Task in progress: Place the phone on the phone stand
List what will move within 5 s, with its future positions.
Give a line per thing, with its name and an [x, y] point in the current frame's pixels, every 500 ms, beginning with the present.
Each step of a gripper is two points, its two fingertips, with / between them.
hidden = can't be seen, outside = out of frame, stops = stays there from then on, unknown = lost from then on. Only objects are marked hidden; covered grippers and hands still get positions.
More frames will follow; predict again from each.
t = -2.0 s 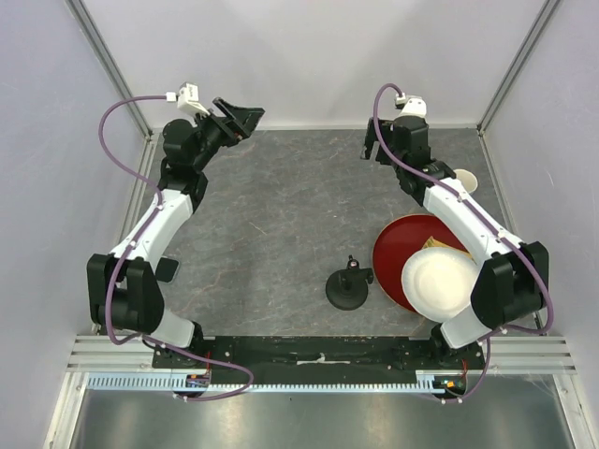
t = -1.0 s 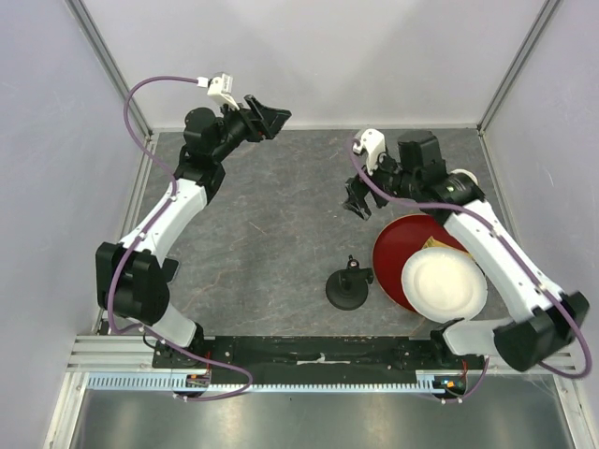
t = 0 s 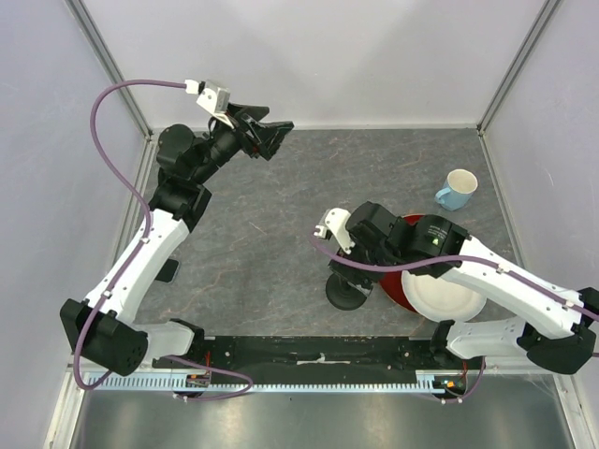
black phone stand: [348, 284] [348, 284] [348, 284] [348, 284] [347, 283] [343, 263] [333, 237] [329, 229] stops
robot's left gripper: [269, 108]/[291, 122] [271, 115]/[293, 127] [270, 115]/[292, 128] [269, 115]/[292, 127] [268, 115]/[291, 127] [263, 113]/[287, 124] [258, 112]/[284, 123] [257, 113]/[284, 124] [259, 113]/[286, 124] [254, 112]/[281, 116] [268, 138]/[289, 132]
robot's right gripper: [351, 281]/[366, 254] [350, 286]/[357, 263] [347, 275]/[349, 268] [344, 282]/[349, 262] [343, 271]/[346, 262] [339, 254]/[342, 246] [329, 214]/[331, 207] [326, 215]/[326, 208] [316, 209]/[324, 175] [341, 114]/[379, 107] [369, 144]/[404, 142]

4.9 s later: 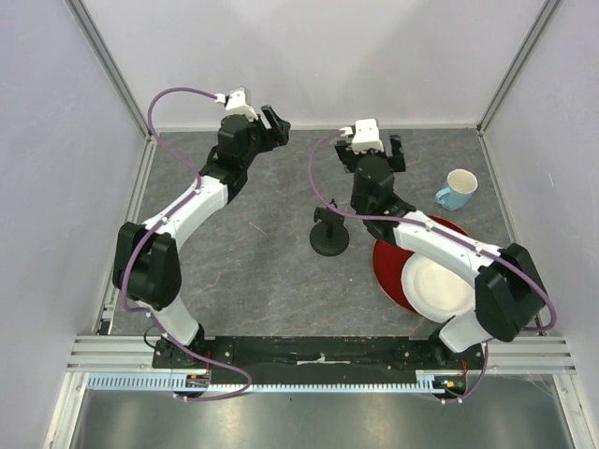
black smartphone: hidden [167, 269] [167, 269] [167, 269] [167, 269] [167, 268] [196, 261] [208, 256] stops
robot's left gripper: [266, 129]/[288, 123] [212, 188]/[237, 172] [163, 247]/[179, 220] [160, 283]/[170, 256] [163, 283]/[171, 258] [164, 281]/[171, 258] [190, 271]/[205, 251] [201, 265]/[222, 246] [191, 259]/[212, 239] [193, 259]/[214, 240] [197, 256]/[212, 241]
robot's right gripper: [362, 144]/[397, 141] [378, 130]/[415, 132] [414, 133]/[449, 139] [406, 141]/[441, 144] [406, 139]/[441, 142] [407, 140]/[441, 142] [407, 139]/[442, 142] [403, 141]/[438, 143] stops

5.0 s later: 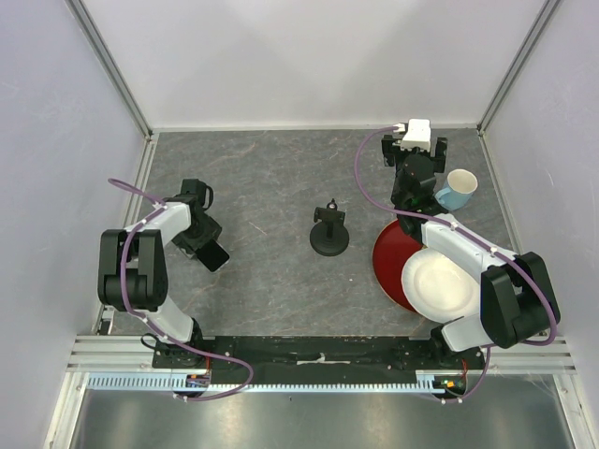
black smartphone: [210, 253] [205, 253] [241, 181] [310, 138] [312, 150] [314, 152] [316, 154] [333, 155] [367, 159] [370, 170] [373, 180]
robot's left gripper: [196, 257]/[212, 241] [191, 255]/[208, 238] [226, 181]/[245, 170] [302, 133]/[324, 141] [304, 145]/[324, 158] [311, 149]/[330, 165] [310, 149]/[329, 164] [308, 147]/[330, 164] [284, 132]/[306, 141] [275, 198]/[294, 203] [295, 214]/[310, 222]
robot's right gripper: [402, 141]/[437, 142] [401, 141]/[436, 142] [379, 140]/[413, 137] [356, 142]/[386, 136] [344, 140]/[370, 136] [321, 141]/[340, 133] [319, 144]/[328, 141] [323, 143]/[326, 142] [380, 136]/[384, 135] [374, 158]/[378, 155] [377, 168]/[381, 166]

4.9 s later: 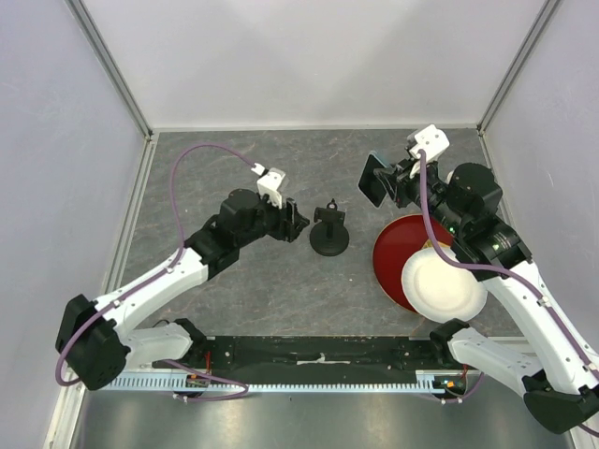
black smartphone: [373, 180] [370, 182] [365, 185] [359, 193] [352, 201] [338, 224] [323, 236] [318, 231] [320, 234] [318, 216] [315, 225]
robot's left gripper: [293, 213]/[308, 220] [308, 213]/[317, 218] [311, 213]/[319, 218] [314, 212]/[321, 216] [316, 211]/[316, 211] [318, 211]/[318, 211] [321, 214]/[321, 214] [320, 214]/[320, 214] [312, 209]/[321, 217] [264, 201]/[290, 210] [295, 211]/[308, 231]
robot's right gripper: [378, 168]/[381, 165] [372, 171]/[375, 168] [367, 174]/[370, 171] [359, 179]/[362, 176] [353, 188]/[355, 185] [338, 216]/[338, 212] [321, 230]/[320, 226] [316, 223]/[315, 220] [317, 222]/[316, 219] [316, 202]/[316, 199] [313, 212]/[312, 209]

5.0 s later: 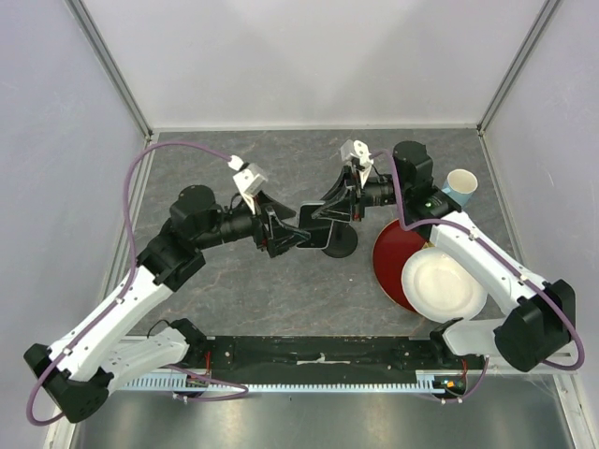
black smartphone: [314, 225] [315, 232] [305, 226] [291, 216] [294, 214] [295, 217] [297, 219] [296, 217] [275, 217] [252, 236] [252, 248]
robot's left gripper: [296, 213]/[309, 233] [306, 225]/[314, 240] [304, 231]/[305, 232] [292, 221]/[292, 222] [295, 208]/[302, 230] [289, 191]/[297, 211] [299, 206]/[302, 214] [300, 206]/[300, 207] [280, 203]/[281, 204] [246, 222]/[247, 222] [251, 236]/[252, 236]
robot's right gripper: [313, 212]/[313, 209] [315, 218]/[314, 215] [316, 231]/[310, 200] [303, 244]/[295, 223] [292, 238]/[292, 236] [293, 241]/[292, 239] [293, 243]/[292, 241] [293, 242]/[292, 240] [291, 235]/[293, 203] [333, 225]/[362, 219] [338, 231]/[360, 229]

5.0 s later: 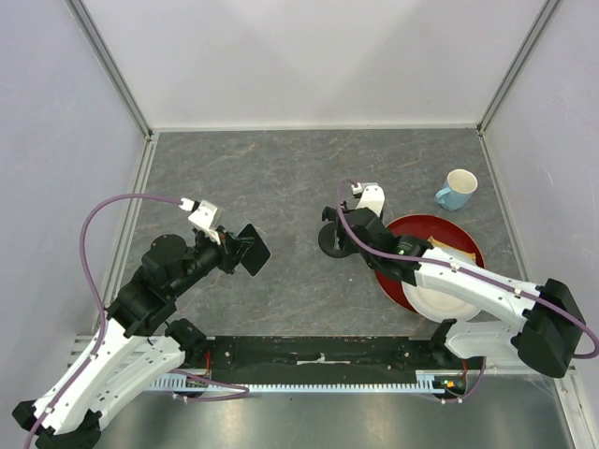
black smartphone: [253, 249] [254, 246] [265, 252] [281, 228] [297, 198] [292, 206] [296, 209] [305, 217] [323, 245] [335, 238] [327, 230]
black phone stand: [338, 232] [338, 232] [334, 233] [323, 236] [316, 238] [316, 238] [316, 238] [315, 238] [310, 244] stops
robot's left gripper: [251, 236]/[252, 237] [252, 233]/[253, 234] [262, 239]/[263, 240] [279, 208]/[280, 209] [295, 186]/[295, 187] [288, 193]/[288, 194] [294, 197]/[294, 198] [303, 203]/[304, 204] [327, 239]/[327, 241] [340, 233]/[340, 234] [332, 225]/[332, 226]
robot's right gripper: [338, 231]/[360, 230] [348, 222]/[358, 221] [353, 220]/[353, 220] [337, 220]/[337, 220] [330, 225]/[335, 222] [330, 224]/[337, 220] [330, 221]/[337, 217] [333, 218]/[333, 218] [331, 219]/[331, 219] stops

